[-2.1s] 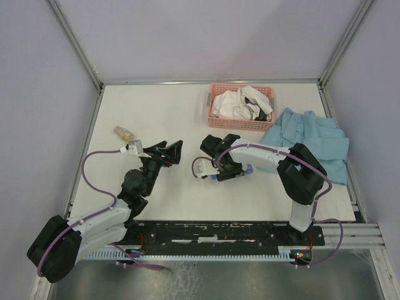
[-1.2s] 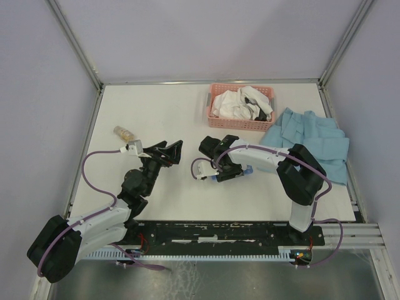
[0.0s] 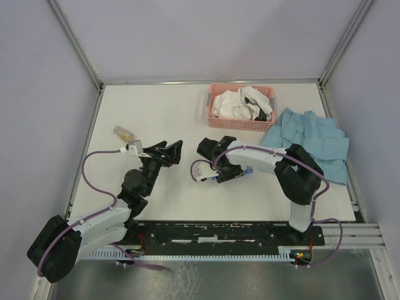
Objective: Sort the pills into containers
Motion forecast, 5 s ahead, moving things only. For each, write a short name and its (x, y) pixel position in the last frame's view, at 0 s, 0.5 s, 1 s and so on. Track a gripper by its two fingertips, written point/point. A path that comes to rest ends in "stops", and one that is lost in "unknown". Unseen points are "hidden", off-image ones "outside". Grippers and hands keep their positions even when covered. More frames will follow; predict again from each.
robot's left gripper: (166, 141)/(180, 140) (166, 141)/(180, 140) (166, 141)/(180, 140) (166, 141)/(180, 140) (166, 141)/(180, 140) (166, 141)/(181, 139) (154, 140)/(171, 135) (146, 153)/(164, 146) (148, 157)/(162, 153) (150, 158)/(161, 155) (151, 158)/(161, 155)
robot's right gripper: (241, 173)/(237, 162) (242, 174)/(238, 162) (242, 174)/(238, 162) (242, 174)/(239, 162) (242, 174)/(239, 163) (240, 174)/(239, 162) (223, 168)/(223, 157) (220, 166)/(220, 154) (222, 168)/(221, 156) stops

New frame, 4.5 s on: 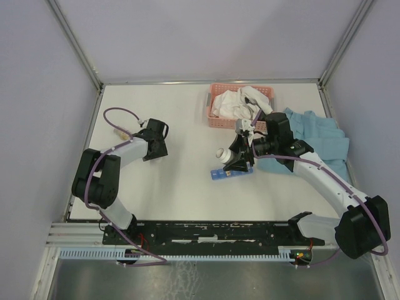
white bottle cap: (157, 157) (157, 157) (157, 157) (171, 156) (188, 156) (211, 155) (214, 156) (217, 157) (218, 158) stops
robot's left gripper: (150, 158)/(161, 155) (151, 158)/(161, 155) (152, 158)/(161, 155) (155, 158)/(163, 156) (189, 156)/(194, 154) (210, 153)/(212, 153) (213, 154)/(215, 153) (215, 155)/(218, 154) (216, 156)/(219, 156) (218, 157)/(222, 157) (220, 156)/(223, 157)

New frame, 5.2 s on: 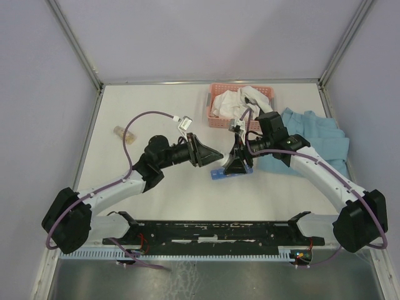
white bottle cap: (222, 159) (221, 154) (220, 152) (220, 152) (220, 151) (220, 151) (220, 151) (221, 151) stops
robot's left gripper: (220, 155)/(223, 157) (218, 151)/(222, 155) (210, 149)/(218, 157) (194, 148)/(204, 149) (206, 146)/(214, 139) (213, 148)/(222, 141) (216, 149)/(223, 144) (217, 149)/(222, 145) (218, 151)/(223, 149) (221, 150)/(226, 152) (207, 147)/(216, 152)
robot's right gripper: (223, 172)/(224, 162) (220, 170)/(220, 161) (221, 168)/(222, 157) (225, 167)/(226, 153) (226, 159)/(228, 145) (226, 159)/(228, 145) (226, 159)/(228, 145) (226, 160)/(228, 145) (226, 164)/(229, 150) stops

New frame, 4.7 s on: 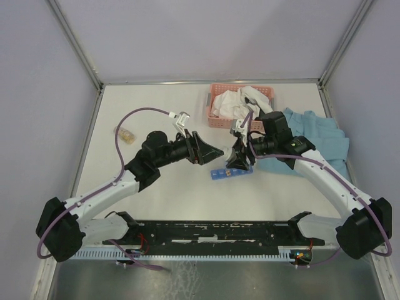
robot's left gripper: (214, 149)/(223, 152) (211, 154)/(222, 151) (213, 153)/(225, 147) (216, 152)/(225, 148) (220, 152)/(225, 150) (223, 155)/(228, 155) (221, 148)/(227, 156) (201, 143)/(209, 153) (203, 147)/(213, 141) (209, 152)/(222, 145) (215, 152)/(225, 146)
robot's right gripper: (226, 165)/(228, 153) (229, 161)/(230, 147) (228, 162)/(229, 148) (227, 162)/(229, 148) (227, 162)/(228, 149) (227, 169)/(229, 157) (222, 168)/(221, 159) (224, 169)/(223, 158) (227, 163)/(228, 149) stops

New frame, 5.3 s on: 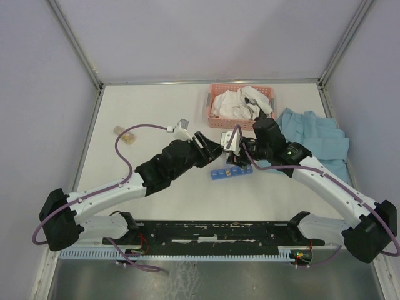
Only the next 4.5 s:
white pill bottle: (228, 153) (232, 160) (232, 166) (230, 163) (229, 159) (229, 157) (229, 157) (230, 159) (230, 164) (227, 165)
white bottle cap: (221, 152) (224, 159) (225, 164) (223, 161) (222, 158) (221, 157) (221, 156) (223, 158) (223, 162) (219, 163)
robot's left gripper: (217, 152)/(225, 147) (220, 154)/(226, 151) (225, 162)/(228, 168) (210, 151)/(220, 168) (207, 152)/(217, 151) (213, 153)/(223, 147) (217, 154)/(225, 149) (221, 154)/(226, 151) (221, 159)/(225, 161) (213, 162)/(219, 175)
robot's right gripper: (227, 161)/(228, 148) (228, 165)/(229, 151) (228, 179)/(227, 169) (227, 175)/(225, 163) (229, 167)/(229, 153) (228, 164)/(229, 150) (228, 163)/(229, 149) (228, 163)/(229, 148) (226, 172)/(226, 159) (223, 179)/(221, 168)

